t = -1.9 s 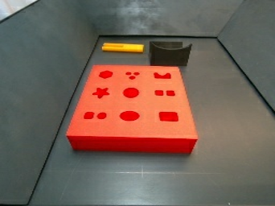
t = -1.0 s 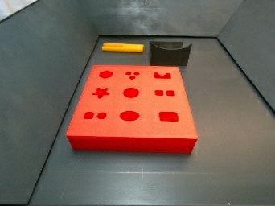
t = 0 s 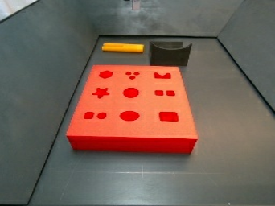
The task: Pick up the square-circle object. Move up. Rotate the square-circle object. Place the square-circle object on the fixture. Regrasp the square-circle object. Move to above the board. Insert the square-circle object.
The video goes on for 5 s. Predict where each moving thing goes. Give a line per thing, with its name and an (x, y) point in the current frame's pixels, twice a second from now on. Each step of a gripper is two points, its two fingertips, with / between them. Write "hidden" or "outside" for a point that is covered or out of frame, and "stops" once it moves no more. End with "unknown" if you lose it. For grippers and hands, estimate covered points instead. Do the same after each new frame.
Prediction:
yellow square-circle peg: (123, 48) (123, 48) (123, 48) (123, 48) (123, 48) (123, 47) (124, 47) (124, 46) (123, 39) (119, 31) (109, 22)
gripper: (137, 10)/(129, 2) (131, 25)/(131, 16) (130, 38)/(134, 28) (131, 45)/(135, 35) (136, 53)/(139, 43) (136, 56)/(139, 46) (137, 52)/(139, 47) (137, 52)/(139, 47) (138, 45)/(139, 41) (133, 36)/(135, 32) (122, 27)/(125, 23)

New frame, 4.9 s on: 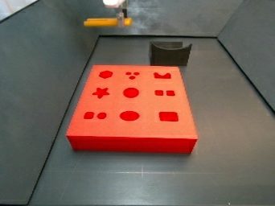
yellow square-circle peg: (108, 22) (111, 22) (115, 21) (121, 20) (123, 20) (123, 29) (123, 37) (123, 43) (123, 46) stops
gripper: (123, 27)/(125, 23) (121, 28)/(127, 24) (120, 27)/(128, 25) (119, 27)/(129, 25) (119, 26)/(130, 26) (118, 33)/(129, 32) (119, 44)/(129, 44) (119, 51)/(129, 51) (114, 46)/(136, 45) (113, 33)/(137, 31) (112, 28)/(136, 25)

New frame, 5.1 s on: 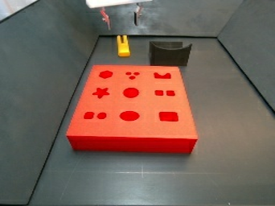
gripper: (112, 29)/(136, 26) (114, 31)/(134, 25) (117, 32)/(131, 24) (121, 33)/(127, 24) (126, 33)/(123, 24) (130, 32)/(119, 25) (133, 31)/(115, 26) (136, 29)/(113, 27) (136, 28)/(112, 28) (135, 37)/(112, 37) (135, 47)/(113, 47)

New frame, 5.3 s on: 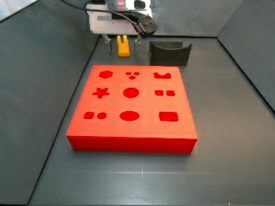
yellow square-circle peg: (123, 46) (124, 44) (123, 32) (123, 20) (128, 16) (132, 13) (137, 9) (152, 8) (167, 7) (172, 8) (171, 12)
gripper: (135, 52)/(113, 52) (130, 50)/(120, 50) (130, 38)/(119, 38) (130, 24)/(119, 25) (129, 8)/(118, 9) (131, 5)/(119, 6) (144, 15)/(132, 15) (157, 21)/(145, 21) (174, 18)/(161, 19) (184, 9)/(170, 10) (184, 9)/(170, 9)

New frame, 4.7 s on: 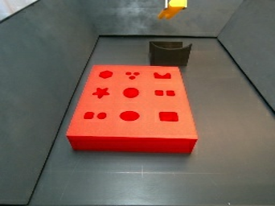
yellow square-circle peg: (172, 9) (171, 13) (171, 17) (169, 40) (168, 48) stops
gripper: (184, 9)/(170, 10) (184, 9)/(170, 8) (183, 12)/(169, 11) (180, 35)/(167, 35) (187, 44)/(159, 44) (193, 22)/(162, 23) (192, 6)/(159, 7) (173, 6)/(140, 7) (153, 14)/(121, 14) (147, 45)/(120, 40) (145, 48)/(125, 38)

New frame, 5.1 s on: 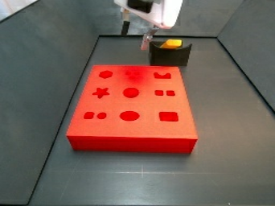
gripper: (144, 49)/(125, 37) (141, 50)/(131, 34) (138, 51)/(136, 30) (144, 51)/(144, 29) (155, 51)/(155, 29) (165, 52)/(164, 29) (172, 52)/(171, 29) (176, 52)/(175, 30) stops

